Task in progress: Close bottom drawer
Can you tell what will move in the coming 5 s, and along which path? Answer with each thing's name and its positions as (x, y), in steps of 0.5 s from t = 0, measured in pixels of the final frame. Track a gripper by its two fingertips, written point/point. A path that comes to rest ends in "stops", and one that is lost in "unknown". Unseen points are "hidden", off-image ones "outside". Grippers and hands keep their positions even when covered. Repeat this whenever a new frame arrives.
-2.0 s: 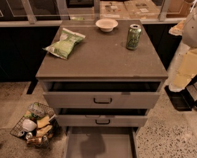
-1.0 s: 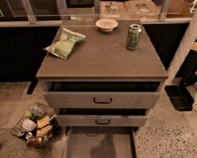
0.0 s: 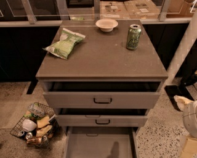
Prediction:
robot gripper with yellow fingers: (174, 97)/(179, 157) (173, 98)/(178, 156) (169, 103)/(171, 155) (162, 111)/(161, 156) (152, 121)/(153, 157) (149, 125)/(151, 157) (148, 128)/(150, 157) (149, 137)/(151, 157) (143, 147)/(146, 157) (137, 152)/(140, 157) (136, 156)/(138, 157)

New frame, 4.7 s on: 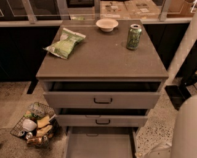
robot gripper with yellow fingers: (135, 154)/(138, 157) (136, 157)/(138, 157) (136, 157)/(138, 157) outside outside outside outside outside outside outside outside

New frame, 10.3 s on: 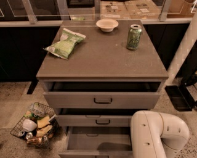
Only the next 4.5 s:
grey drawer with black handle: (101, 139) (101, 137) (101, 133) (101, 131) (101, 129) (101, 128) (101, 127) stops
robot gripper with yellow fingers: outside (122, 155)/(120, 157) (120, 151)/(118, 154) (119, 145)/(117, 148) (118, 141)/(116, 144) (118, 139)/(116, 141) (118, 138)/(116, 140) (117, 137)/(116, 139) stops

